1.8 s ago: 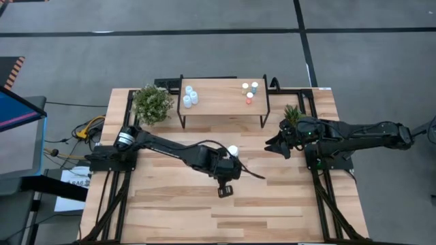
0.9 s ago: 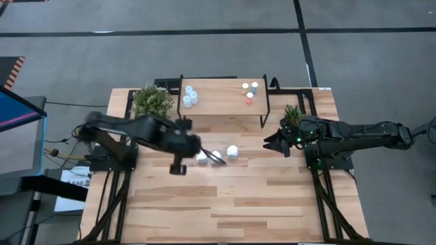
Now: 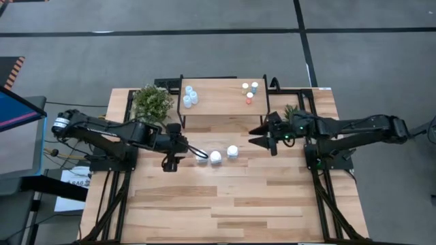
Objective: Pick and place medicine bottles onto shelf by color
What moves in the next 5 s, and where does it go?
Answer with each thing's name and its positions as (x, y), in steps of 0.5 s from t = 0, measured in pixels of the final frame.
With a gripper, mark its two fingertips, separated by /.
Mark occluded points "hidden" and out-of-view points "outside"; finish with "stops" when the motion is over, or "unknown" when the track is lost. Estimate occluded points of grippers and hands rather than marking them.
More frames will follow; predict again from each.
robot's left gripper: (185, 145)/(184, 156) (184, 146)/(183, 158) (179, 143)/(179, 154) (177, 143)/(177, 154) (169, 136)/(170, 146) (172, 138)/(173, 149) stops
robot's right gripper: (249, 141)/(249, 133) (239, 147)/(240, 136) (233, 150)/(234, 139) (239, 157)/(238, 146) (245, 156)/(246, 145) (240, 156)/(241, 145) (236, 156)/(237, 141) (233, 157)/(234, 143) (231, 157)/(231, 143) stops

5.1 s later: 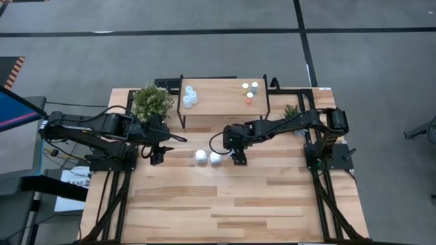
white medicine bottle: (232, 152) (232, 152) (232, 152) (224, 136) (221, 108) (220, 89) stops
robot's right gripper: (231, 157)/(231, 143) (231, 156)/(231, 143) (231, 155)/(231, 145) (226, 143)/(227, 136) (217, 95)/(219, 87) (217, 88)/(219, 81) (221, 89)/(222, 81) (220, 91)/(221, 81) (215, 86)/(217, 74) (236, 112)/(236, 100) (263, 128)/(264, 116)

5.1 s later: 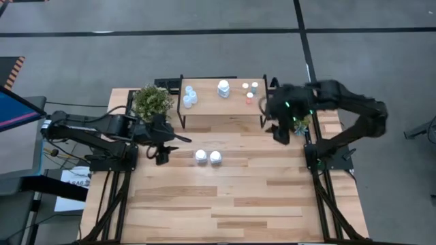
white medicine bottle: (202, 157) (202, 157) (202, 157) (202, 157) (202, 157) (202, 157) (205, 151) (208, 144) (212, 137) (213, 122) (213, 106)
robot's left gripper: (177, 137)/(178, 148) (197, 148)/(197, 158) (197, 148)/(198, 158) (197, 143)/(198, 153) (196, 146)/(197, 157) (200, 146)/(200, 161) (201, 149)/(201, 163) (201, 152)/(201, 160) (207, 141)/(207, 148) (210, 102)/(212, 108) (208, 95)/(211, 100)
robot's right gripper: (265, 132)/(267, 120) (268, 152)/(270, 141) stops

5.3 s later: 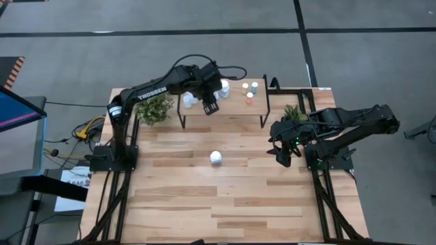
robot's left gripper: (211, 95)/(213, 101) (210, 95)/(214, 103) (214, 87)/(218, 97) (200, 88)/(204, 100) (201, 90)/(205, 101) (205, 82)/(209, 94) (197, 86)/(201, 98) (188, 112)/(190, 125) (172, 120)/(175, 133) (170, 125)/(173, 138) (167, 129)/(169, 143)
robot's right gripper: (267, 153)/(269, 142) (267, 153)/(270, 142) (267, 153)/(270, 142) (267, 153)/(270, 142) (268, 153)/(270, 142) (268, 153)/(270, 142) (266, 154)/(268, 142) (240, 156)/(241, 143) (226, 161)/(226, 149) (221, 159)/(221, 145) (223, 162)/(222, 148)

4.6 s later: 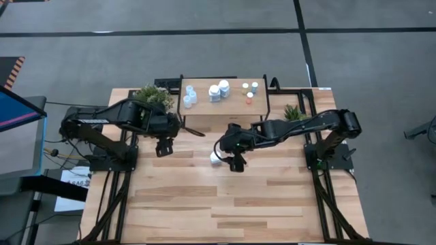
white medicine bottle: (216, 159) (216, 159) (216, 159) (216, 159) (216, 159) (217, 156) (220, 122) (224, 103) (226, 99) stops
robot's right gripper: (222, 160)/(222, 145) (223, 163)/(223, 148) (218, 162)/(217, 148) (215, 163)/(215, 150) (214, 165)/(214, 151) (215, 160)/(216, 153) (215, 125)/(217, 117) (222, 106)/(225, 99) (224, 103)/(227, 96) (224, 104)/(227, 95) (225, 102)/(228, 92)

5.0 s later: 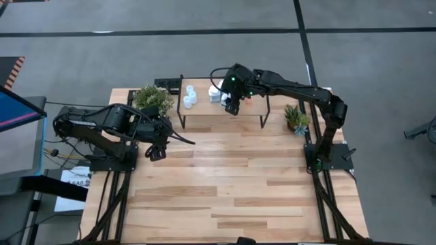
robot's left gripper: (166, 128)/(169, 141) (166, 128)/(169, 141) (162, 126)/(165, 140) (165, 114)/(169, 128) (171, 114)/(177, 126) (166, 113)/(172, 123) (162, 116)/(167, 126) (164, 123)/(166, 133) (170, 133)/(171, 143) (170, 129)/(171, 139) (170, 129)/(171, 139)
robot's right gripper: (225, 102)/(228, 92) (225, 94)/(229, 83) (249, 122)/(250, 112) (273, 130)/(274, 122) (279, 132)/(280, 125) (285, 130)/(285, 125) (287, 132)/(287, 127) (290, 131)/(290, 127) (291, 131)/(290, 127) (289, 134)/(289, 130) (282, 136)/(281, 131)

